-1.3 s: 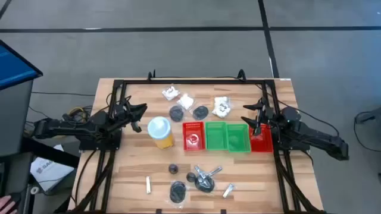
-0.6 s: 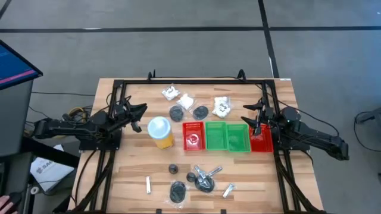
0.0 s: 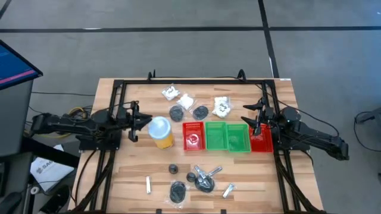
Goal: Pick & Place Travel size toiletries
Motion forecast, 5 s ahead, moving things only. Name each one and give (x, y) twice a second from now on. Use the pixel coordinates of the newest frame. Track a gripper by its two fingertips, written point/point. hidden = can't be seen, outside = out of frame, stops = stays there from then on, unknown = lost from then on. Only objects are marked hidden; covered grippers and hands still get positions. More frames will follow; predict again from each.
robot's left gripper: (154, 118)/(154, 120) (165, 140)/(164, 144) (170, 161)/(169, 164) (174, 174)/(173, 176) (177, 170)/(176, 174) (177, 166)/(175, 172) (176, 163)/(174, 172) (177, 164)/(175, 173) stops

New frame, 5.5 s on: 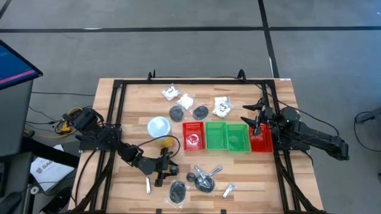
small dark toiletry bottle: (174, 169) (174, 170) (176, 168) (187, 150) (192, 137) (196, 132) stops
robot's left gripper: (177, 167)/(176, 175) (178, 167)/(177, 175) (181, 165)/(180, 173) (193, 148)/(192, 156) (198, 134)/(197, 142) (202, 129)/(201, 137) stops
robot's right gripper: (240, 117)/(241, 107) (240, 117)/(241, 107) (240, 116)/(242, 106) (241, 117)/(242, 107) (239, 122)/(238, 112) (217, 131)/(215, 121) (204, 136)/(202, 126) (202, 139)/(200, 128) (191, 140)/(189, 129) (192, 140)/(190, 133) (192, 142)/(190, 134)

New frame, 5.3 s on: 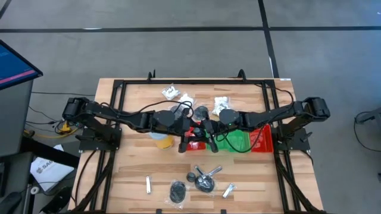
small dark toiletry bottle: (198, 131) (201, 129) (204, 127) (216, 124) (231, 123) (247, 126) (256, 127) (259, 129) (257, 131) stops
robot's left gripper: (204, 127)/(203, 136) (204, 124)/(204, 134) (198, 120)/(199, 130) (197, 122)/(197, 132) (197, 127)/(197, 136) (197, 127)/(197, 136) (197, 127)/(197, 136) (197, 127)/(197, 136) (197, 127)/(197, 136) (197, 128)/(197, 138) (195, 150)/(192, 160)
robot's right gripper: (192, 142)/(191, 135) (193, 140)/(192, 133) (199, 137)/(198, 130) (214, 133)/(214, 127) (232, 136)/(235, 130) (251, 138)/(256, 133) (261, 141)/(266, 137) (259, 142)/(265, 138) (263, 141)/(265, 139) (260, 139)/(262, 137) (237, 144)/(239, 141)

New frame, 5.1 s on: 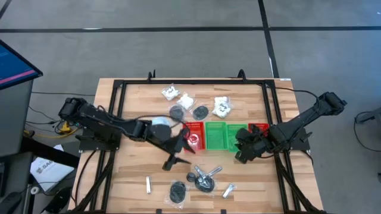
small dark toiletry bottle: (191, 177) (191, 177) (191, 177) (191, 177) (191, 177) (191, 177) (192, 177) (194, 173) (196, 156) (199, 147) (202, 137)
robot's left gripper: (195, 156)/(191, 166) (198, 171)/(193, 179) (198, 172)/(193, 181) (197, 173)/(192, 184) (196, 174)/(192, 185) (196, 176)/(193, 183) (196, 176)/(193, 183) (199, 173)/(196, 181) (203, 153)/(202, 161) (206, 135)/(206, 142) (207, 133)/(207, 141)
robot's right gripper: (234, 144)/(235, 142) (228, 144)/(229, 142) (226, 143)/(227, 140) (226, 143)/(227, 140) (226, 143)/(227, 140) (226, 143)/(227, 140) (226, 143)/(227, 140) (225, 143)/(226, 140) (224, 143)/(225, 140) (220, 139)/(221, 137) (212, 141)/(213, 136)

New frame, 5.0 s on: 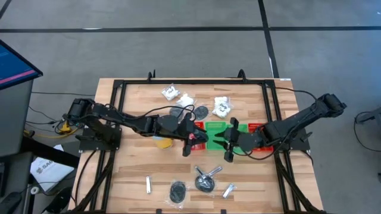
small dark toiletry bottle: (202, 137) (202, 136) (203, 135) (203, 135) (203, 134) (208, 131) (215, 126) (226, 123) (247, 124) (258, 128) (259, 133)
robot's left gripper: (207, 133)/(207, 141) (207, 132)/(207, 140) (208, 131)/(208, 139) (208, 130)/(209, 138) (208, 130)/(209, 138) (208, 128)/(208, 139) (205, 124)/(206, 136) stops
robot's right gripper: (212, 141)/(213, 136) (201, 143)/(204, 133) (198, 139)/(200, 130) (198, 137)/(200, 130) (198, 137)/(200, 130) (198, 137)/(200, 130) (205, 135)/(207, 128) (228, 130)/(232, 125) (251, 135)/(256, 131) (263, 140)/(269, 135) (267, 143)/(272, 139)

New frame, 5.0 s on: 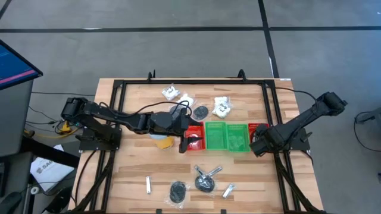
green plastic basket: (239, 138) (239, 138) (239, 138) (239, 138) (239, 138) (239, 138) (237, 140) (235, 142) (232, 144) stops
robot's left gripper: (203, 126)/(203, 138) (203, 126)/(203, 138) (203, 126)/(203, 138) (203, 126)/(203, 139) (203, 132)/(202, 145) (202, 136)/(202, 149) stops
robot's right gripper: (267, 143)/(272, 139) (266, 144)/(271, 140) (264, 147)/(272, 141) (264, 147)/(269, 143) (248, 158)/(250, 154) (234, 166)/(235, 162) (222, 172)/(221, 167) (220, 173)/(219, 168) (216, 174)/(216, 169) (219, 171)/(219, 170) (220, 171)/(220, 170)

